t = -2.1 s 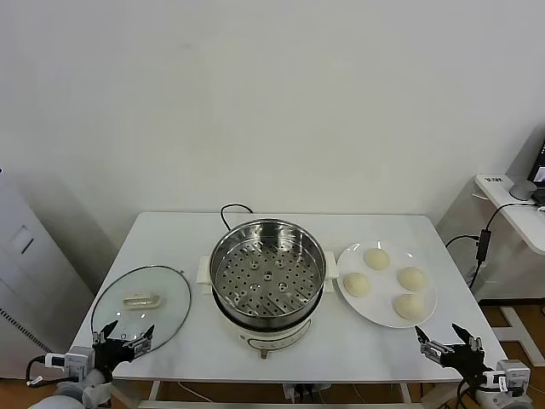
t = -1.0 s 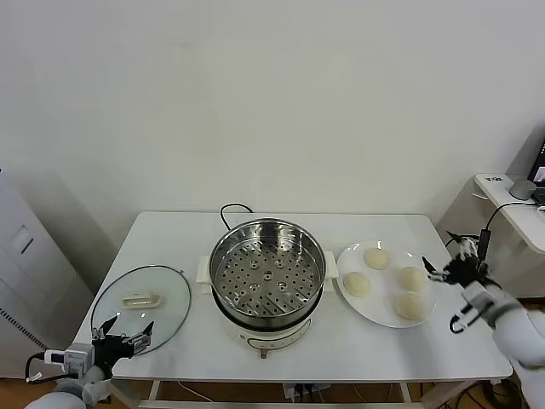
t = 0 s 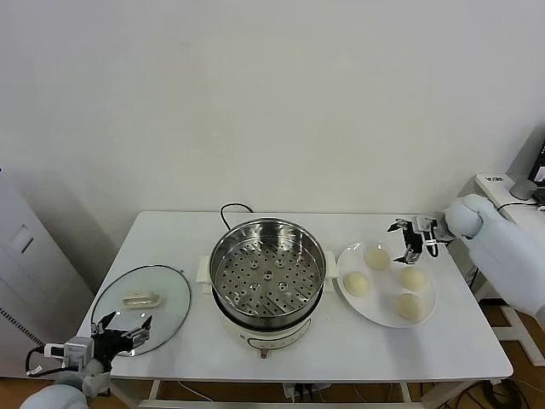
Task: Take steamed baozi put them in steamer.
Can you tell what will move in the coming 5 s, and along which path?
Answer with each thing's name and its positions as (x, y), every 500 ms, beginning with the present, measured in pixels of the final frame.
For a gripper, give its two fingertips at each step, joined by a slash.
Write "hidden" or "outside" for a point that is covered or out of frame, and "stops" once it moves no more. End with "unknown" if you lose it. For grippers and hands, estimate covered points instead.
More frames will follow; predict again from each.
white baozi: (376, 258) (376, 258) (376, 258) (375, 243) (373, 224) (332, 222) (291, 219) (273, 227) (268, 241) (266, 250) (266, 250)
robot's right gripper: (391, 234)/(396, 261) (380, 241)/(387, 267) (377, 247)/(383, 268) (378, 252)/(382, 265) (369, 214)/(374, 228) (316, 188)/(328, 201) (274, 210)/(291, 217) (266, 232)/(283, 236) (262, 247)/(279, 250) (256, 248)/(282, 253) (286, 213)/(317, 224)

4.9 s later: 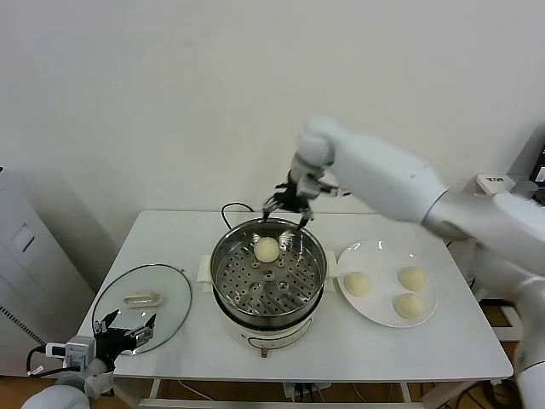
white baozi: (356, 284) (356, 284) (356, 284) (356, 284) (356, 284) (359, 274) (361, 265) (341, 243) (309, 226) (259, 242) (242, 264)
robot's right gripper: (272, 222)/(304, 231) (333, 209)/(361, 231) (358, 231)/(374, 258) (360, 255)/(372, 281) (356, 267)/(366, 293) (355, 278)/(361, 292) (361, 265)/(366, 277) (353, 229)/(357, 241) (306, 219)/(308, 232) (262, 239)/(262, 252) (246, 261)/(246, 274)

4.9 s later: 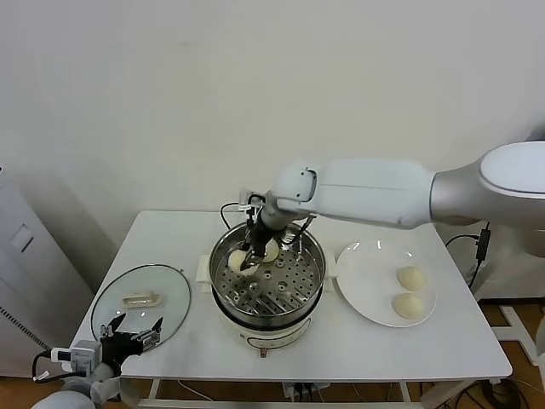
white baozi: (409, 305) (409, 305) (409, 305) (409, 305) (409, 305) (409, 305) (409, 305) (409, 305) (409, 304) (395, 271) (338, 239)
robot's right gripper: (247, 258)/(247, 271) (242, 265)/(241, 280) (258, 242)/(258, 272) (337, 228)/(344, 258) (385, 248)/(397, 277) (402, 266)/(416, 295) (402, 284)/(417, 312) (402, 291)/(416, 318) (404, 298)/(412, 313) (396, 274)/(403, 287) (339, 221)/(349, 234)

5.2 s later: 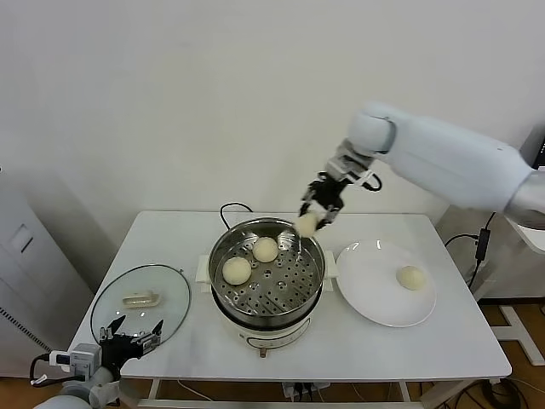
white baozi: (307, 224) (271, 263) (265, 288) (268, 302) stops
robot's right gripper: (305, 220)/(318, 233) (260, 262)/(277, 268) (259, 296)/(279, 297) (258, 308)/(282, 306) (252, 284)/(288, 285) (300, 218)/(331, 234) (375, 209)/(398, 233) (407, 229)/(426, 255) (409, 251)/(425, 276) (410, 260)/(424, 286) (410, 268)/(421, 290)

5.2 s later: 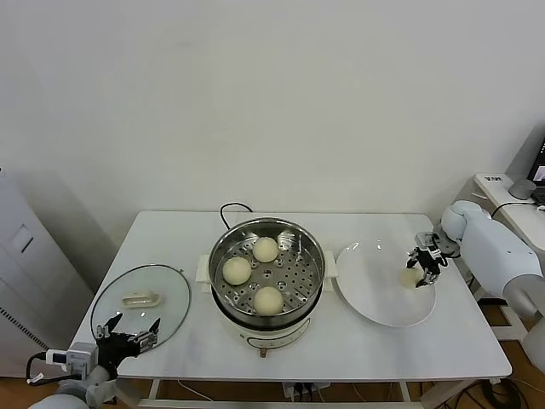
white baozi: (412, 278) (390, 259) (367, 240) (341, 226) (312, 239) (298, 256) (295, 271) stops
robot's left gripper: (121, 317)/(157, 321) (121, 319)/(157, 322) (122, 318)/(158, 321) (124, 317)/(160, 321) (124, 316)/(161, 319) (124, 316)/(160, 319) (123, 315)/(159, 319) (123, 316)/(159, 319) (121, 314)/(158, 316) (121, 310)/(157, 312) (117, 303)/(153, 308)
robot's right gripper: (411, 270)/(420, 288) (412, 263)/(418, 277) (392, 227)/(398, 243) (349, 220)/(352, 237) (320, 232)/(320, 249) (303, 248)/(304, 265) (300, 262)/(301, 281) (298, 247)/(297, 278) (302, 208)/(293, 236) (334, 173)/(313, 192) (395, 196)/(367, 203)

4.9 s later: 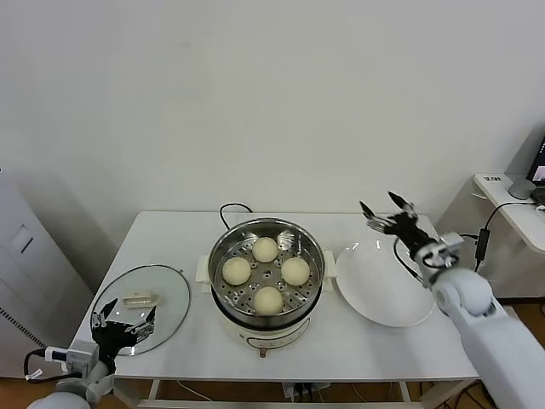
glass lid with white handle: (141, 308) (141, 308) (141, 308) (141, 308) (141, 308) (141, 308) (139, 308) (128, 298) (119, 271) (145, 256) (190, 254)
robot's left gripper: (119, 304)/(155, 309) (103, 294)/(139, 307) (106, 289)/(128, 308) (126, 292)/(135, 310) (130, 288)/(136, 306) (132, 281)/(137, 299) (137, 276)/(141, 292) (134, 279)/(136, 284) (115, 257)/(116, 258) (129, 223)/(130, 225) (174, 220)/(174, 222)
robot's right gripper: (382, 187)/(355, 196) (431, 238)/(401, 238) (438, 265)/(407, 263) (437, 275)/(406, 272) (432, 279)/(402, 277) (427, 278)/(397, 277) (428, 277)/(399, 276) (429, 275)/(399, 274) (431, 273)/(401, 272) (433, 268)/(402, 268) (433, 265)/(402, 265)

